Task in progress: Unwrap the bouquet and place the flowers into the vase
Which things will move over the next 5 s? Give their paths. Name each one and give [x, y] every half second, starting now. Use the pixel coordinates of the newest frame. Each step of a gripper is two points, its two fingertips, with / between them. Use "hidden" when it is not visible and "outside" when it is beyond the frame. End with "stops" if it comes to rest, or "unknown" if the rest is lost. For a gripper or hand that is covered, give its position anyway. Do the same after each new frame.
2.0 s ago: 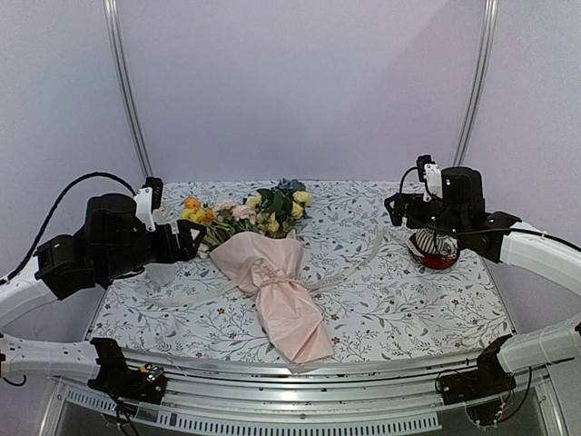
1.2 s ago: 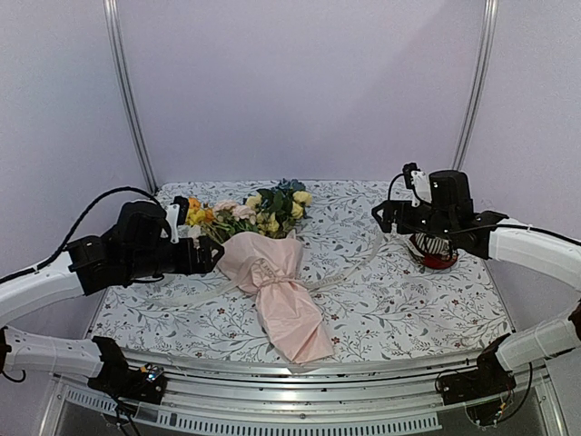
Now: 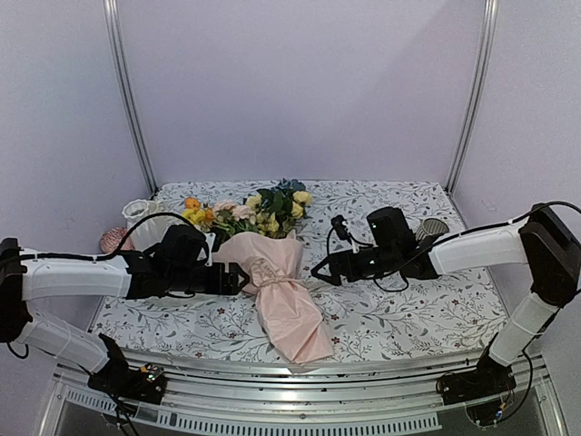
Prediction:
pink wrapping paper: [277, 291] [278, 291] [281, 291] [290, 290] stops
cream printed ribbon: [277, 280] [277, 280] [278, 279] [284, 276] [287, 273] [286, 272] [286, 272] [286, 272] [287, 271] stops
robot's left gripper: [221, 278]/[248, 278] [225, 276]/[253, 277] [242, 272]/[266, 275] [266, 263]/[286, 266] [265, 258]/[285, 262] [227, 262]/[250, 267] [223, 262]/[245, 270] [249, 265]/[262, 272] [255, 266]/[267, 272] [264, 264]/[270, 268] [275, 267]/[287, 275]
robot's right gripper: [313, 272]/[333, 267] [296, 293]/[316, 285] [287, 306]/[307, 297] [293, 316]/[313, 308] [291, 318]/[311, 310] [299, 294]/[325, 280] [312, 267]/[341, 250] [319, 261]/[344, 244] [318, 264]/[343, 248] [323, 261]/[347, 246] [323, 261]/[347, 245]

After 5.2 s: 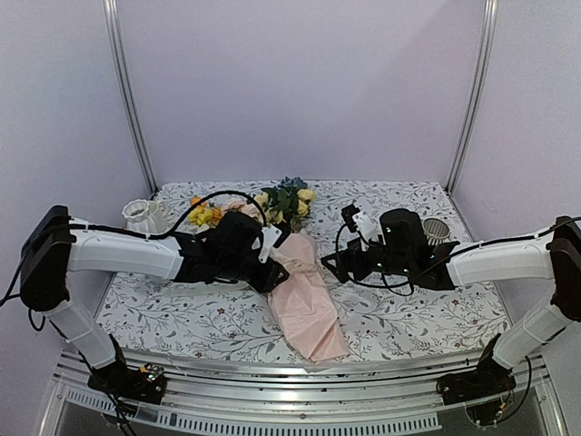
robot's left gripper: [276, 268]/[288, 276] [276, 270]/[288, 278] [279, 272]/[279, 272] [256, 283]/[256, 283] [248, 277]/[262, 284] [252, 263]/[277, 278] [259, 261]/[285, 278] [275, 259]/[293, 272] [271, 260]/[282, 268] [251, 254]/[253, 254] [246, 256]/[247, 257]
robot's right gripper: [322, 261]/[347, 245] [323, 260]/[348, 245] [323, 261]/[347, 245] [322, 264]/[346, 249] [321, 265]/[345, 251] [321, 265]/[345, 251] [321, 265]/[345, 251] [321, 266]/[346, 251] [321, 266]/[346, 252] [310, 260]/[329, 246] [304, 271]/[317, 255]

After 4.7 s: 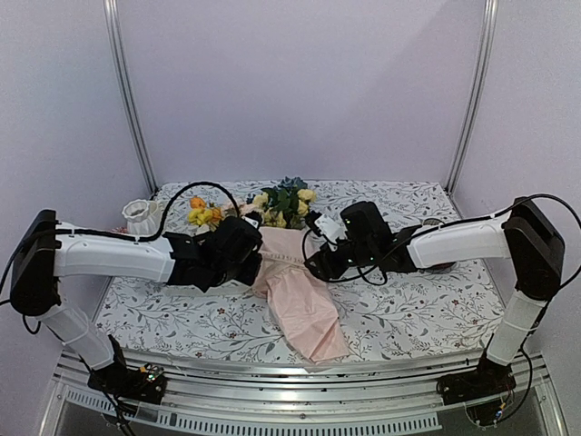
robot's left gripper: [248, 256]/[249, 257] [248, 256]/[250, 257] [258, 246]/[259, 246] [259, 245]/[260, 245] [259, 246]/[261, 246] [259, 246]/[261, 246] [253, 256]/[254, 256] [244, 260]/[245, 261] stops
robot's right gripper: [305, 265]/[320, 251] [304, 273]/[314, 260] [299, 267]/[306, 256] [297, 271]/[303, 262] [295, 268]/[299, 261] [294, 268]/[296, 266] [322, 244]/[322, 243] [349, 259]/[354, 257] [318, 246]/[328, 236] [289, 276]/[297, 263] [293, 284]/[297, 276]

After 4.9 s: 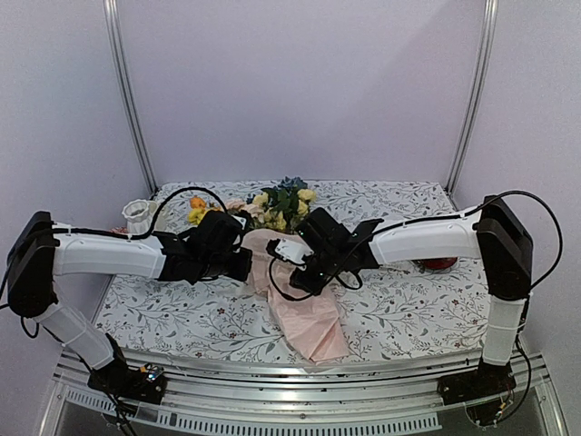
cream printed ribbon: [290, 272] [293, 269] [304, 262] [313, 260] stops
robot's left gripper: [245, 258]/[248, 259] [245, 258]/[248, 259] [243, 261]/[246, 261] [242, 260]/[244, 261] [241, 261]/[244, 262] [229, 251]/[253, 257] [233, 248]/[258, 256] [235, 243]/[261, 252] [229, 242]/[255, 249] [225, 244]/[250, 250] [222, 242]/[249, 247]
robot's right gripper: [292, 286]/[297, 274] [303, 264]/[303, 263] [375, 220]/[376, 220] [403, 204]/[404, 205] [395, 193]/[418, 202] [391, 219]/[415, 222] [377, 256]/[401, 253] [376, 268]/[400, 264] [373, 279]/[397, 273] [366, 266]/[390, 258] [361, 273]/[379, 264]

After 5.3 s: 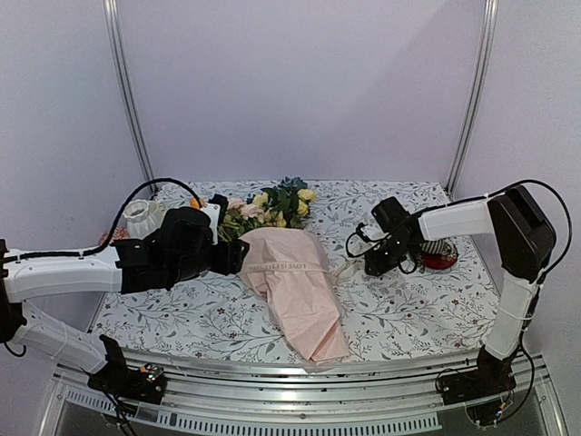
cream printed ribbon: [316, 263] [319, 262] [322, 260] [317, 256] [303, 259] [273, 269] [260, 281] stops
robot's left gripper: [222, 241]/[248, 246] [224, 236]/[251, 243] [263, 224]/[290, 242] [300, 222]/[323, 239] [293, 227]/[293, 227] [200, 232]/[200, 232] [153, 228]/[169, 227] [146, 215]/[178, 212] [221, 264]/[252, 264] [231, 277]/[258, 269] [234, 275]/[258, 265]
robot's right gripper: [367, 272]/[374, 268] [364, 239]/[365, 239] [337, 218]/[337, 218] [331, 213]/[331, 213] [333, 215]/[342, 205] [339, 218]/[353, 209] [339, 224]/[354, 217] [336, 232]/[351, 225] [327, 251]/[345, 245] [322, 275]/[343, 271] [317, 290]/[338, 288]

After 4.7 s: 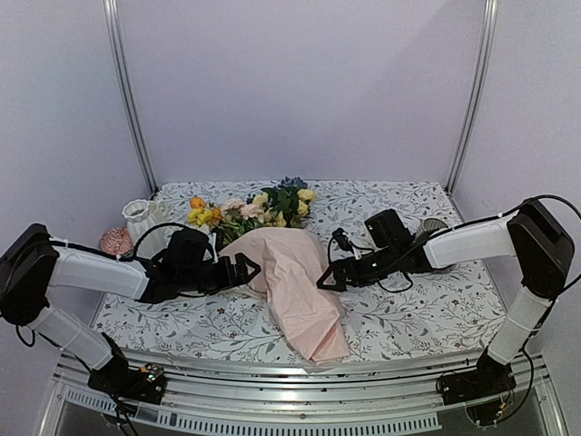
pink wrapping paper: [290, 285] [290, 285] [290, 285] [301, 279] [317, 271] [318, 269] [319, 262] [315, 258] [312, 257] [309, 264] [309, 264]
bunch of mixed flowers: [260, 223] [260, 223] [260, 223] [265, 221] [280, 215] stops
robot's left gripper: [234, 278]/[259, 268] [232, 276]/[255, 265] [233, 277]/[255, 264] [254, 263]/[274, 253] [270, 253]/[289, 245] [260, 259]/[281, 251] [244, 251]/[268, 243] [230, 235]/[255, 229] [216, 223]/[243, 218] [203, 204]/[230, 200] [200, 205]/[228, 201]
robot's right gripper: [319, 285]/[340, 282] [317, 291]/[338, 289] [315, 297]/[335, 295] [318, 299]/[336, 297] [328, 292]/[345, 292] [330, 288]/[350, 288] [330, 280]/[349, 278] [326, 269]/[342, 263] [316, 271]/[325, 259] [279, 312]/[280, 287] [295, 277]/[310, 250]

